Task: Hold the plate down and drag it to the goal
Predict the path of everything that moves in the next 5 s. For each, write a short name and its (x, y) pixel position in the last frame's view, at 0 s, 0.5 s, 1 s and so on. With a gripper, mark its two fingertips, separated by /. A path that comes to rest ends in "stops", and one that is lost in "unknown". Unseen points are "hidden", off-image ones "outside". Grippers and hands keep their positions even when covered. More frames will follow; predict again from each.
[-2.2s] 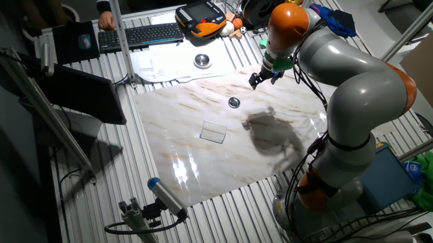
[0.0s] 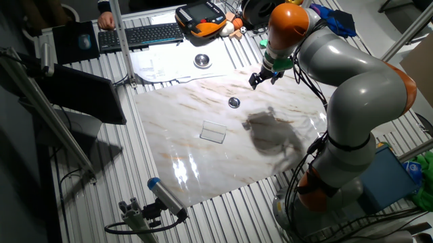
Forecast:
gripper: (253, 88)/(270, 84) (253, 88)/(270, 84) (253, 88)/(270, 84) (254, 89)/(268, 85) (257, 89)/(265, 87) (261, 89)/(262, 88) (261, 88)/(261, 88) (261, 88)/(261, 88) (260, 88)/(260, 88) (249, 86)/(249, 86) (242, 89)/(242, 89)

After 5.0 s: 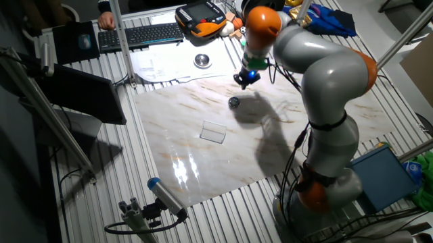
gripper: (242, 89)/(242, 89) (238, 98)/(238, 98) (239, 98)/(239, 98) (239, 98)/(239, 98) (235, 99)/(235, 99) (232, 102)/(232, 102) (232, 101)/(232, 101) (231, 103)/(231, 103) stops

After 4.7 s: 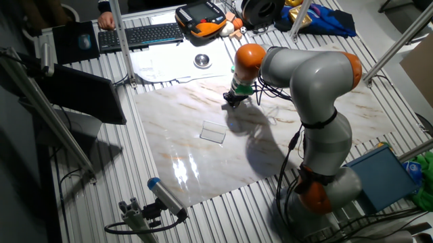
small round metal plate: (234, 103) (234, 103) (232, 104) (230, 106) (228, 108) (227, 109) (226, 110) (225, 112) (224, 114) stops
gripper: (231, 104)/(231, 104) (230, 105)/(230, 105) (229, 107)/(229, 107) (228, 108)/(228, 108) (227, 110)/(227, 110) (225, 112)/(225, 112) (224, 114)/(224, 114) (223, 116)/(223, 116) (223, 117)/(223, 117) stops

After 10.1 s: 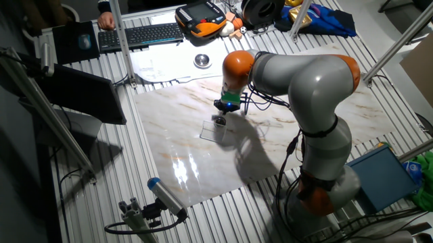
small round metal plate: (220, 122) (220, 122) (220, 122) (219, 124) (218, 125) (217, 127) (216, 129) stops
gripper: (223, 114)/(223, 114) (223, 115)/(223, 115) (223, 116)/(223, 116) (221, 118)/(221, 118) (220, 120)/(220, 120) (219, 122)/(219, 122) stops

